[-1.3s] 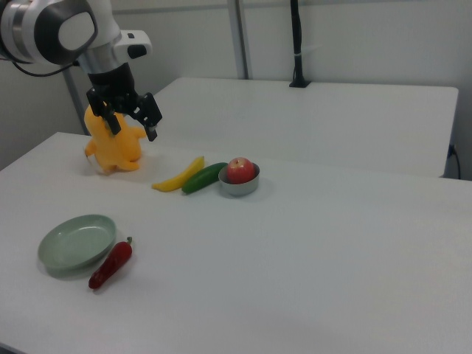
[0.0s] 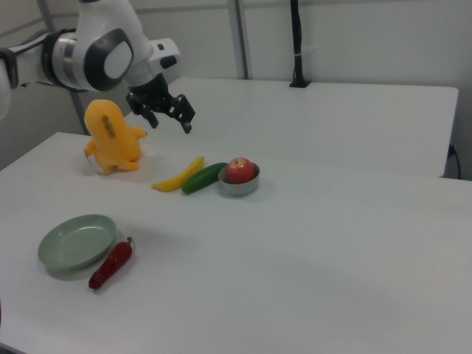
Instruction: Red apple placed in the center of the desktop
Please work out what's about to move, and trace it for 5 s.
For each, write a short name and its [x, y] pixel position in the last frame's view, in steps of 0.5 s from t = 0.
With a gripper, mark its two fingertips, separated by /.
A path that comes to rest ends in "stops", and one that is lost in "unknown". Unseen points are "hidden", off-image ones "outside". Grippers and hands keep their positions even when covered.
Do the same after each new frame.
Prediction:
red apple: [240, 171] [240, 171] [240, 171] [240, 171] [240, 171] [239, 171] [238, 168] [232, 136] [203, 139] [181, 190] [172, 225]
gripper: [188, 131]/[158, 127] [211, 128]/[184, 123] [230, 136]/[204, 131] [248, 150]/[222, 146] [251, 164]/[226, 160] [249, 167]/[230, 165] [249, 164]/[231, 162] [244, 130]/[225, 129] [217, 128]/[196, 126] [194, 179]/[170, 178] [185, 238]/[161, 235]

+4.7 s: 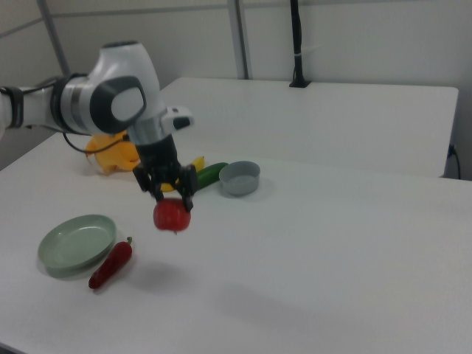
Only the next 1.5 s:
red apple: [172, 215] [173, 233] [174, 251] [175, 265]
gripper: [190, 210]/[166, 208] [190, 245]/[166, 243] [199, 236]/[170, 233] [184, 179]/[156, 172]

